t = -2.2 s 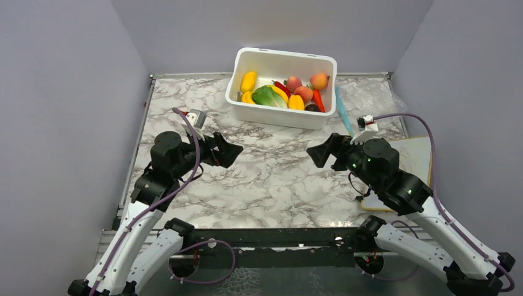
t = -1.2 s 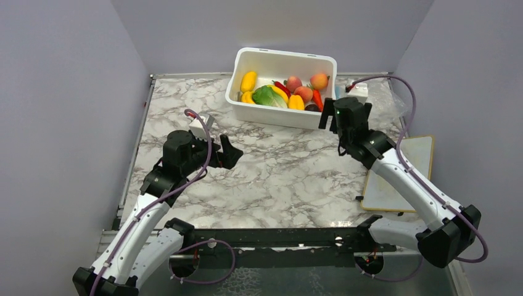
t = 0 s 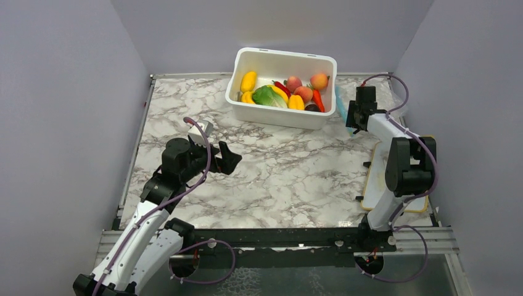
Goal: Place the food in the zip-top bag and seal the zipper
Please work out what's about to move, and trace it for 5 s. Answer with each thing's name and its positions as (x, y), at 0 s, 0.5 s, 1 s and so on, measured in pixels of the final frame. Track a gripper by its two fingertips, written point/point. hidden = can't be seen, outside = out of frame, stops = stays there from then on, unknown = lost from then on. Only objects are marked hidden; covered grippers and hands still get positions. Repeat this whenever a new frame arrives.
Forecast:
clear zip-top bag with blue zipper: (369, 105) (369, 105) (370, 104) (372, 102) (367, 97) (357, 90) (328, 107) (307, 142) (291, 149) (275, 148) (268, 147)
robot's left gripper: (220, 149)/(241, 156) (220, 149)/(240, 156) (219, 148)/(240, 155) (220, 149)/(240, 155) (219, 149)/(240, 156) (217, 150)/(238, 155) (230, 145)/(247, 146) (239, 148)/(253, 146) (247, 150)/(254, 141) (250, 144)/(255, 134) (251, 145)/(257, 132)
robot's right gripper: (351, 124)/(362, 125) (346, 127)/(360, 128) (350, 128)/(353, 129) (353, 121)/(354, 121) (364, 111)/(365, 111) (374, 101)/(375, 101) (354, 122)/(354, 122) (332, 153)/(333, 153) (325, 148)/(326, 148) (295, 146)/(295, 146) (290, 144)/(291, 143)

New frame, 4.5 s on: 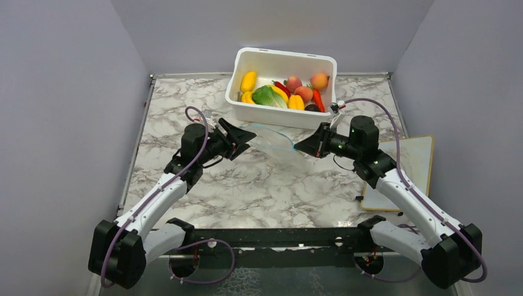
clear zip-top bag with blue zipper: (275, 148) (268, 147) (261, 145) (256, 140) (251, 135) (238, 134) (231, 144) (235, 151) (237, 154) (236, 150) (234, 148)
robot's left gripper: (250, 144)/(255, 134) (251, 145)/(257, 132) (252, 145)/(257, 131) (252, 146)/(256, 138) (247, 135)/(247, 135) (237, 116)/(237, 116) (235, 139)/(235, 139) (233, 141)/(239, 141) (229, 141)/(243, 144) (234, 143)/(235, 144) (227, 129)/(227, 129)
robot's right gripper: (295, 146)/(295, 146) (290, 144)/(291, 144) (281, 150)/(281, 149) (278, 151)/(279, 151) (278, 152)/(281, 151) (268, 133)/(275, 130) (243, 147)/(252, 145) (250, 149)/(251, 149) (251, 151)/(252, 151) (250, 149)/(250, 149) (263, 152)/(264, 153)

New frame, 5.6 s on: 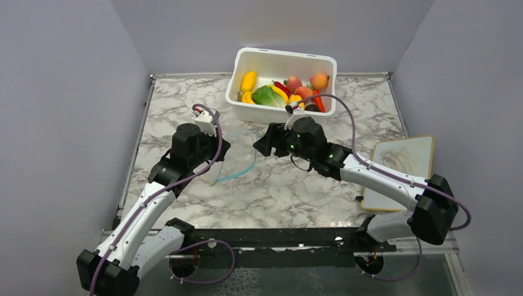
clear zip-top bag with blue zipper: (233, 151) (233, 151) (233, 151) (233, 151) (233, 151) (233, 151) (233, 151) (234, 152) (240, 152) (246, 153) (252, 154)
green lettuce head: (270, 98) (270, 98) (270, 98) (270, 98) (269, 97) (270, 93) (276, 88) (282, 93) (278, 110) (267, 137) (257, 159)
robot's left gripper: (230, 144)/(230, 144) (229, 145)/(229, 145) (229, 144)/(229, 144) (229, 144)/(229, 144) (229, 144)/(229, 144) (229, 145)/(229, 145) (228, 145)/(228, 145) (229, 144)/(229, 144) (238, 145)/(238, 145) (249, 145)/(249, 145) (255, 147)/(255, 147)
robot's right gripper: (255, 144)/(269, 143) (270, 106)/(289, 102) (267, 89)/(282, 84) (262, 101)/(274, 95) (267, 101)/(269, 100) (269, 95)/(271, 94) (276, 84)/(279, 83) (287, 95)/(290, 93) (288, 110)/(290, 107) (286, 138)/(287, 134) (276, 159)/(275, 154)

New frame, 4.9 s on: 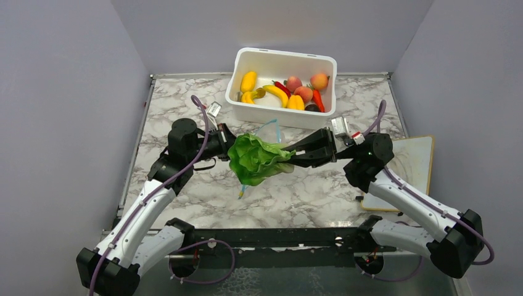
clear zip-top bag with blue zipper: (252, 154) (254, 156) (254, 158) (246, 160) (237, 164) (238, 177) (237, 172) (237, 171) (238, 169) (242, 172) (233, 168)
green lettuce head: (258, 159) (245, 162) (248, 160) (260, 157) (272, 154) (273, 151) (274, 150) (271, 149) (269, 149) (273, 151) (270, 158)
robot's right gripper: (278, 158)/(277, 153) (262, 162)/(261, 157) (264, 158)/(264, 153) (273, 161)/(274, 148) (275, 159)/(279, 147) (277, 164)/(278, 163) (275, 162)/(276, 161) (269, 167)/(269, 167) (265, 164)/(270, 160) (284, 157)/(292, 152) (298, 149)/(306, 153)

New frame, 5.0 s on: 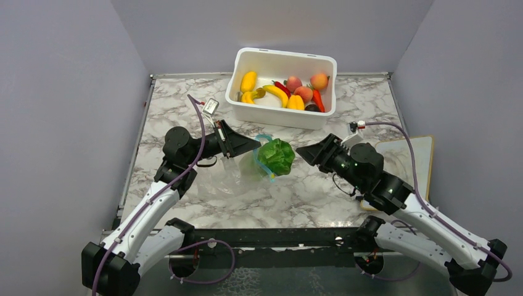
clear zip-top bag with blue zipper: (234, 168) (228, 163) (228, 161) (228, 159) (233, 160) (249, 161) (279, 152) (262, 131) (264, 151) (261, 155) (261, 154)
green lettuce head: (270, 158) (267, 154) (264, 152) (260, 151) (259, 151) (265, 155) (277, 160) (256, 136) (254, 156) stops
robot's left gripper: (261, 142)/(261, 142) (258, 135)/(258, 135) (256, 130)/(256, 130) (256, 129)/(256, 129) (257, 134)/(257, 134) (258, 140)/(258, 140) (261, 142)/(261, 142) (259, 109)/(259, 109) (259, 142)/(259, 142) (260, 145)/(260, 145) (251, 145)/(251, 145)
robot's right gripper: (298, 149)/(306, 152) (303, 142)/(311, 146) (280, 161)/(284, 164) (267, 157)/(270, 162) (266, 155)/(267, 159) (281, 154)/(281, 154) (295, 137)/(295, 137) (287, 146)/(288, 146) (287, 162)/(298, 161) (281, 145)/(295, 140) (284, 134)/(284, 133)

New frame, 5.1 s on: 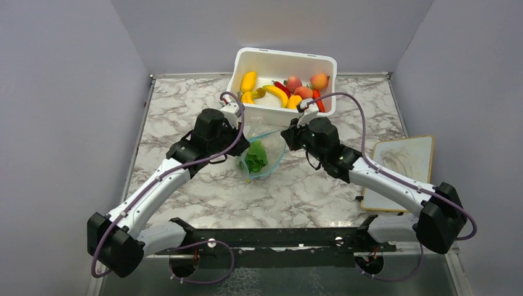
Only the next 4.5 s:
robot's left gripper: (248, 143)/(248, 143) (242, 143)/(252, 147) (247, 150)/(257, 155) (250, 152)/(250, 152) (248, 149)/(248, 149) stops
robot's right gripper: (283, 132)/(284, 131) (277, 135)/(277, 135) (276, 136)/(276, 136) (274, 138)/(275, 138) (265, 140)/(266, 140) (264, 128)/(277, 122) (279, 87)/(297, 82) (295, 89)/(313, 83) (305, 85)/(323, 77) (307, 82)/(324, 72)

